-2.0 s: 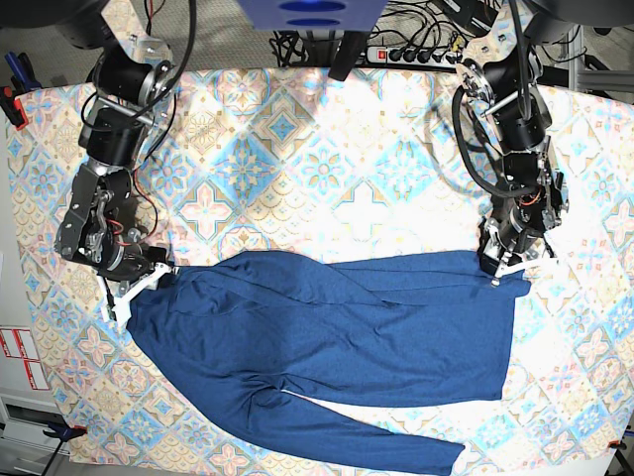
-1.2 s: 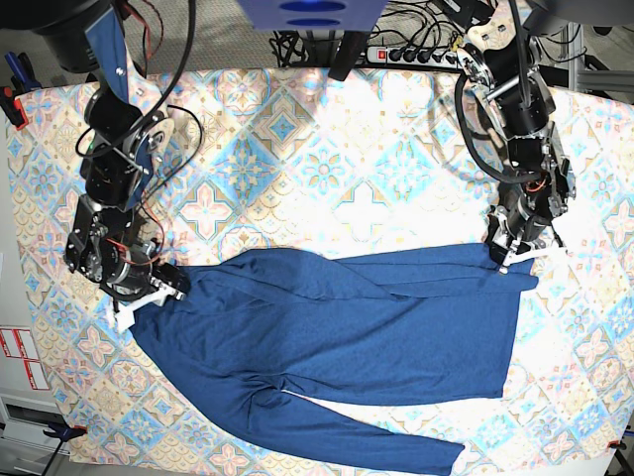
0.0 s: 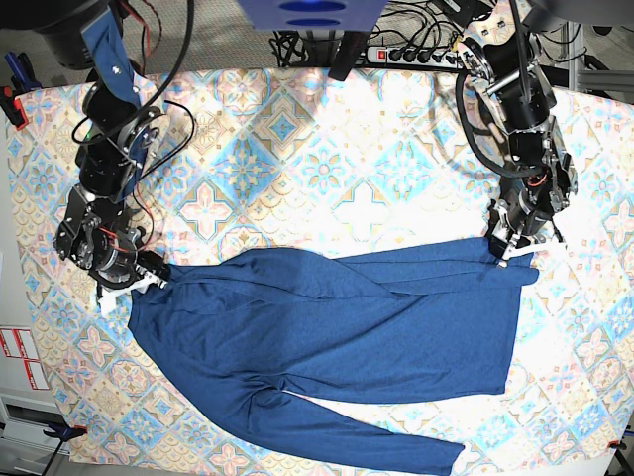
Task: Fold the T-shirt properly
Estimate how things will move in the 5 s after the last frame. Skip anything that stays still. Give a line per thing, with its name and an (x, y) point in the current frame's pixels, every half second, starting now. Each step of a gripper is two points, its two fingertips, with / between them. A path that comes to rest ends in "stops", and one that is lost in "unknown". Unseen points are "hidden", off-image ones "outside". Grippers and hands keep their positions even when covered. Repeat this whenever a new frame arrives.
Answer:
blue long-sleeved T-shirt: (328, 339) (328, 339) (328, 331) (318, 298) (310, 261) (307, 235) (305, 227) (304, 222) stops
robot's left gripper: (492, 253)/(491, 255) (492, 253)/(492, 255) (501, 248)/(500, 249) (512, 220)/(511, 222) (511, 174)/(510, 175) (518, 148)/(518, 149) (512, 131)/(511, 132) (512, 108)/(508, 114) (520, 110)/(516, 116) (515, 106)/(511, 112) (517, 95)/(507, 111)
robot's right gripper: (169, 267)/(156, 258) (181, 278)/(166, 265) (161, 266)/(160, 265) (120, 221)/(120, 220) (109, 164)/(108, 164) (97, 138)/(96, 137) (93, 130)/(92, 129) (86, 129)/(82, 125) (94, 125)/(87, 119) (102, 123)/(93, 116) (106, 124)/(92, 113)

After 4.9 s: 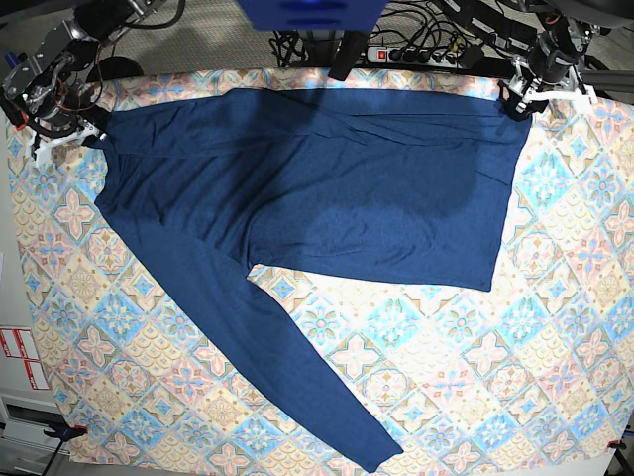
robot's left gripper: (518, 100)/(508, 115) (537, 84)/(529, 101) (562, 111)/(553, 127) (569, 114)/(560, 131) (569, 112)/(561, 129) (578, 125)/(570, 142) (561, 178)/(550, 194) (549, 191)/(537, 208) (522, 220)/(507, 235) (520, 244)/(505, 259) (496, 273)/(477, 284)
robot's right gripper: (105, 124)/(92, 113) (98, 118)/(85, 106) (82, 142)/(68, 130) (82, 135)/(68, 123) (85, 135)/(71, 123) (84, 151)/(68, 140) (125, 208)/(106, 201) (173, 236)/(153, 234) (180, 234)/(158, 236) (191, 242)/(170, 245) (191, 254)/(169, 257)

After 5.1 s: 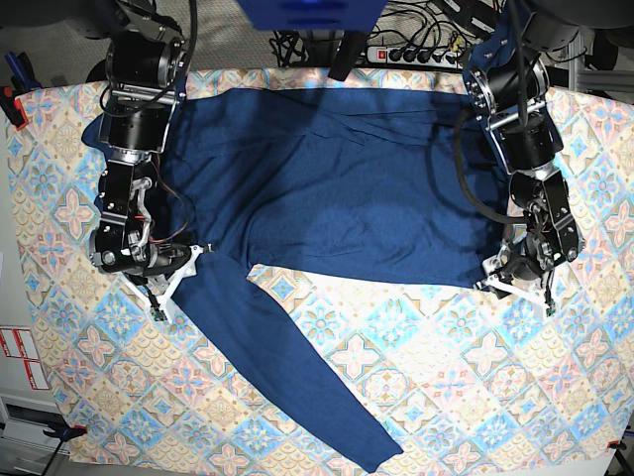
blue long-sleeved T-shirt: (304, 218) (304, 218) (304, 218) (304, 218) (304, 218) (304, 218) (304, 216) (304, 216) (303, 216) (302, 209) (301, 202)
robot's left gripper: (505, 272)/(484, 282) (495, 264)/(476, 274) (469, 265)/(448, 272) (459, 269)/(456, 270) (475, 272)/(474, 272) (483, 270)/(482, 270) (497, 262)/(495, 263) (495, 259)/(494, 260) (503, 264)/(502, 265) (508, 244)/(507, 244) (513, 228)/(512, 228)
robot's right gripper: (191, 254)/(169, 258) (191, 254)/(169, 257) (191, 254)/(169, 257) (191, 256)/(169, 259) (181, 285)/(160, 291) (163, 261)/(144, 267) (167, 258)/(151, 261) (157, 263)/(157, 263) (148, 253)/(147, 254) (141, 232)/(140, 233) (142, 209)/(141, 209)

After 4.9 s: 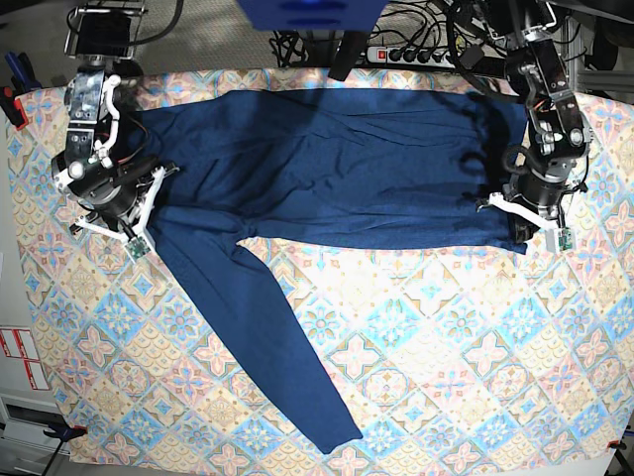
blue long-sleeved T-shirt: (301, 203) (299, 197) (297, 192) (295, 191) (292, 187) stops
robot's left gripper: (513, 232)/(511, 232) (535, 208)/(533, 208) (531, 195)/(530, 195) (530, 187)/(528, 187) (505, 167)/(503, 167) (511, 166)/(493, 170) (519, 190)/(500, 196) (524, 199)/(506, 205) (525, 212)/(507, 218) (523, 215)/(497, 225) (538, 234)/(501, 246)
robot's right gripper: (142, 210)/(141, 211) (140, 199)/(140, 200) (126, 188)/(125, 188) (132, 199)/(131, 200) (130, 177)/(129, 177) (135, 190)/(124, 196) (162, 258)/(150, 262) (186, 276)/(175, 279) (221, 258)/(211, 262) (229, 258)/(210, 267) (229, 257)/(210, 266)

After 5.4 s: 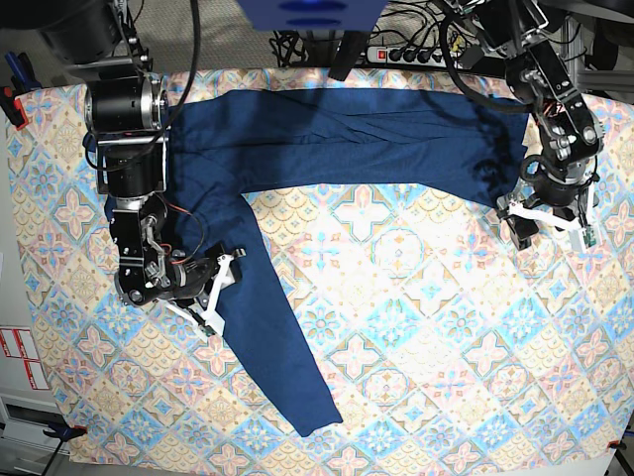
robot's left gripper: (547, 225)/(512, 239) (544, 231)/(509, 247) (542, 223)/(507, 238) (541, 222)/(506, 236) (532, 212)/(499, 227) (533, 213)/(499, 227) (532, 213)/(498, 228) (525, 204)/(493, 219) stops
robot's right gripper: (231, 262)/(213, 271) (233, 263)/(214, 272) (203, 257)/(186, 268) (199, 253)/(182, 263) (224, 248)/(207, 258) (218, 246)/(217, 246) (223, 228)/(222, 228) (234, 223)/(234, 224) (237, 241)/(222, 252) (243, 232)/(223, 246) (234, 235)/(232, 236)

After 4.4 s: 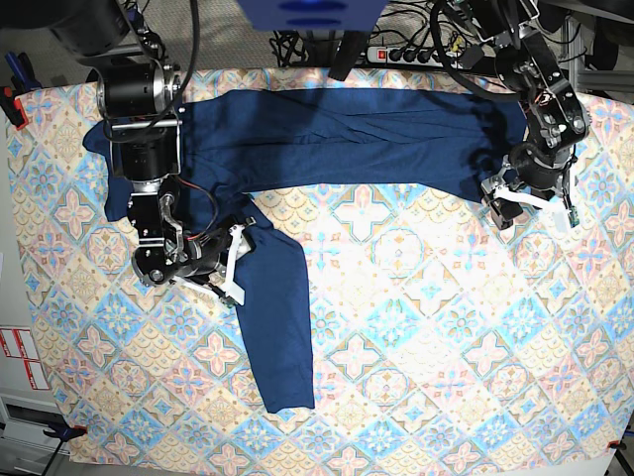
blue long-sleeved T-shirt: (296, 179) (297, 177) (299, 174) (301, 166) (301, 160) (301, 160) (301, 160) (301, 160) (301, 160) (303, 159) (307, 156)
robot's left gripper: (525, 205)/(493, 220) (525, 205)/(493, 220) (525, 206)/(493, 221) (526, 206)/(493, 221) (525, 204)/(493, 219) (507, 241)/(471, 252) (455, 282)/(419, 290) (376, 291)/(340, 293) (331, 288)/(295, 286) (301, 266)/(266, 260) (288, 250)/(287, 249)
robot's right gripper: (242, 234)/(222, 248) (235, 238)/(234, 239) (255, 235)/(254, 236) (276, 184)/(275, 185) (267, 139)/(266, 141) (260, 144)/(251, 152) (218, 166)/(207, 173) (201, 186)/(190, 191) (201, 187)/(190, 193) stops

